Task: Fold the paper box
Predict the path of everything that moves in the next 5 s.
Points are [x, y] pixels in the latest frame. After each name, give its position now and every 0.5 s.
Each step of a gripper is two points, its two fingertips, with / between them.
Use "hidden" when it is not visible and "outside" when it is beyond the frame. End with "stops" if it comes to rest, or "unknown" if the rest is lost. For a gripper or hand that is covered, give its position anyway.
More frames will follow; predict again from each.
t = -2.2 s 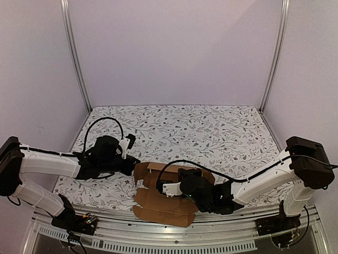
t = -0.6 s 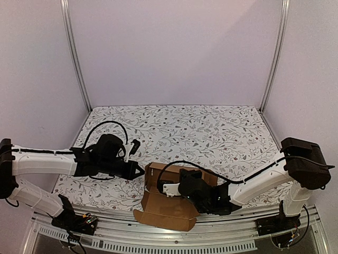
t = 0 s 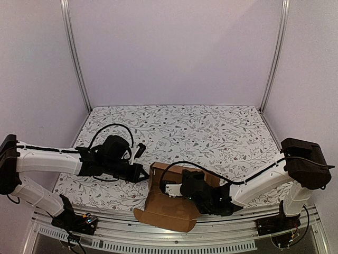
brown cardboard box: [177, 195] [179, 194] [178, 193] [177, 195] [174, 198] [172, 201] [171, 203] [171, 203] [173, 203] [176, 204] [180, 196]
robot's left gripper: [148, 177]/[149, 177] [148, 180]/[152, 181] [148, 176]/[157, 179] [150, 176]/[158, 180] [150, 178]/[160, 184] [149, 182]/[156, 186] [146, 181]/[154, 186] [148, 182]/[154, 186] [153, 182]/[154, 183] [164, 178]/[165, 178] [171, 170]/[171, 171]
robot's right gripper: [184, 171]/[184, 171] [185, 170]/[185, 170] [186, 171]/[186, 171] [185, 173]/[185, 173] [183, 178]/[183, 178] [181, 180]/[182, 180] [180, 185]/[180, 185] [180, 186]/[180, 186] [181, 187]/[181, 186] [175, 196]/[180, 177] [186, 171]/[198, 150]

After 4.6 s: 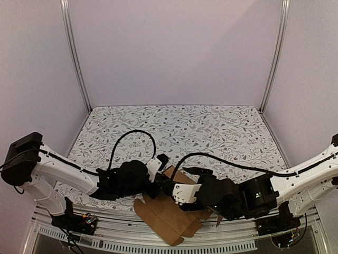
brown cardboard box: [178, 204] [181, 193] [182, 190] [183, 190] [184, 192] [185, 192] [185, 193] [185, 195] [183, 196] [182, 196] [179, 197]
robot's left gripper: [166, 178]/[167, 178] [171, 167]/[172, 167] [172, 164]/[173, 165] [172, 167]/[173, 167] [172, 167]/[173, 168] [172, 167]/[173, 168] [168, 172]/[171, 174] [170, 170]/[173, 173] [168, 172]/[171, 175] [169, 171]/[173, 173] [173, 171]/[174, 172]
robot's right gripper: [176, 191]/[184, 168] [189, 164]/[200, 149] [191, 153]/[191, 153] [180, 155]/[180, 155] [176, 156]/[176, 156] [174, 157]/[174, 157] [173, 160]/[173, 160] [172, 162]/[172, 162] [170, 166]/[170, 166] stops

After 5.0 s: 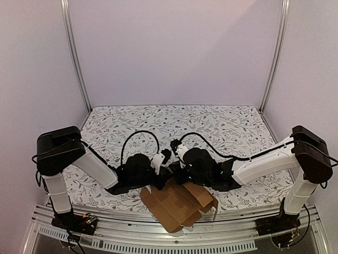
brown cardboard box: [179, 197] [180, 194] [181, 194] [183, 195] [184, 194] [182, 190] [177, 185] [174, 185] [172, 187] [171, 186] [173, 183]
robot's left gripper: [173, 171]/[174, 172] [173, 170]/[174, 170] [174, 171]/[175, 172] [173, 170]/[175, 172] [174, 172]/[175, 172] [166, 166]/[167, 166] [159, 165]/[160, 165] [155, 169]/[156, 169] [155, 171]/[156, 172] [153, 172]/[154, 172] [156, 165]/[157, 165]
robot's right gripper: [170, 167]/[172, 166] [178, 170]/[181, 168] [177, 168]/[177, 168] [174, 167]/[174, 167] [177, 167]/[177, 167] [191, 162]/[192, 161] [205, 162]/[205, 162] [205, 164]/[205, 164] [198, 168]/[198, 168] [197, 167]/[197, 167] [203, 160]/[203, 160]

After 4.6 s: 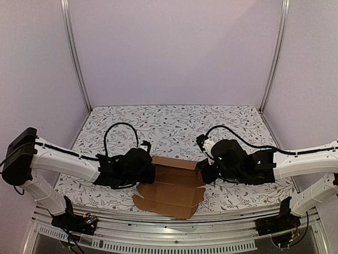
brown cardboard box: [171, 186] [173, 182] [176, 178] [179, 174] [183, 170] [184, 170] [182, 172] [178, 174] [171, 176] [166, 178] [164, 182]
robot's left gripper: [154, 170]/[154, 170] [156, 164]/[156, 164] [154, 165]/[155, 165] [154, 163]/[155, 163] [156, 162]/[156, 162] [158, 162]/[159, 162] [159, 163]/[160, 163] [157, 163]/[158, 163] [147, 160]/[148, 160] [142, 156]/[143, 156] [144, 158]/[144, 158]
robot's right gripper: [198, 165]/[198, 165] [203, 165]/[203, 165] [201, 182]/[201, 182] [203, 188]/[203, 188] [204, 172]/[204, 172] [204, 161]/[204, 161] [199, 158]/[199, 158] [199, 163]/[199, 163] [217, 171]/[218, 168] [217, 166]/[220, 161] [208, 181]/[209, 167]

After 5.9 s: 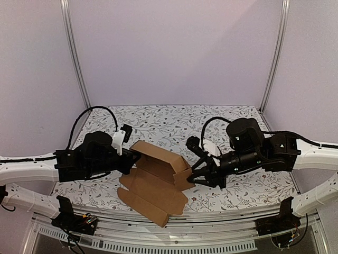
brown cardboard box: [156, 180] [154, 177] [151, 175] [149, 173] [148, 170] [148, 168] [149, 167] [150, 167] [156, 168] [166, 173] [164, 179]
robot's left gripper: [139, 155]/[140, 156] [134, 155]/[135, 155] [131, 155]/[132, 155] [129, 154]/[130, 154] [127, 152]/[128, 152] [127, 153]/[127, 153] [126, 155]/[127, 155] [126, 155]/[133, 155] [123, 157]/[136, 157] [116, 150]/[133, 153] [134, 145]/[147, 148]
robot's right gripper: [188, 180]/[190, 172] [184, 169]/[188, 162] [177, 166]/[182, 160] [171, 162]/[178, 156] [166, 157]/[174, 152] [165, 149]/[173, 145] [168, 145]/[169, 145] [167, 143]/[168, 143] [168, 139]/[169, 139] [174, 146]/[175, 146] [165, 153]/[165, 153]

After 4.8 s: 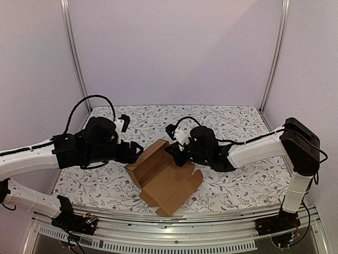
brown cardboard box: [164, 176] [165, 184] stops
robot's left gripper: [127, 146]/[142, 150] [148, 145]/[155, 147] [160, 152]/[160, 152] [164, 156]/[164, 156] stops
robot's right gripper: [166, 148]/[167, 148] [166, 162]/[167, 162] [168, 162]/[168, 162] [168, 163]/[169, 161] [167, 163]/[170, 160] [167, 159]/[167, 159] [166, 161]/[169, 158] [168, 164]/[171, 161] [168, 163]/[170, 162] [168, 158]/[169, 157] [166, 160]/[171, 156]

